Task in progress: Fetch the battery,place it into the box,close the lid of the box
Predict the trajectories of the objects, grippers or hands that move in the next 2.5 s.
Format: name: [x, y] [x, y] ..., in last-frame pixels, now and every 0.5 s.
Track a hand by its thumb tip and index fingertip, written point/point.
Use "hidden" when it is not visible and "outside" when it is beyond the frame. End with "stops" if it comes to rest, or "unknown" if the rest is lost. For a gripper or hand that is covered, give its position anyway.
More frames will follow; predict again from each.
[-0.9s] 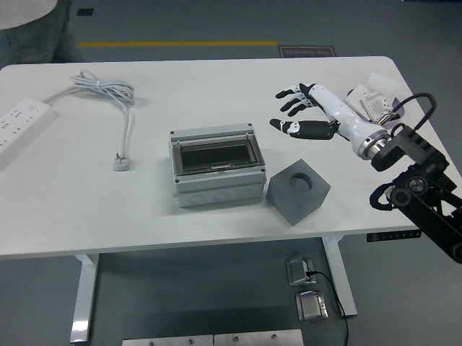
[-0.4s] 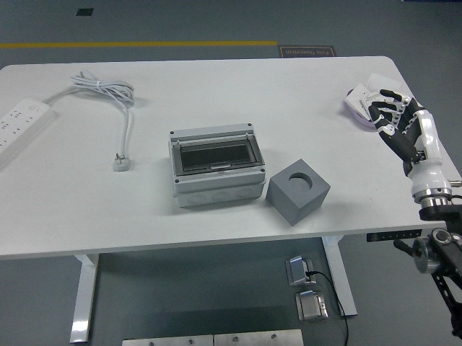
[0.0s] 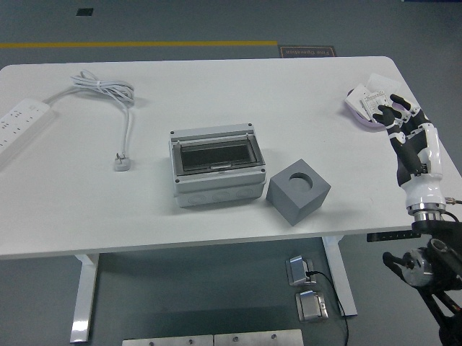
white and black robot hand: [383, 110]/[391, 97] [382, 107]/[390, 94] [371, 108]/[379, 95] [364, 110]/[371, 99] stops

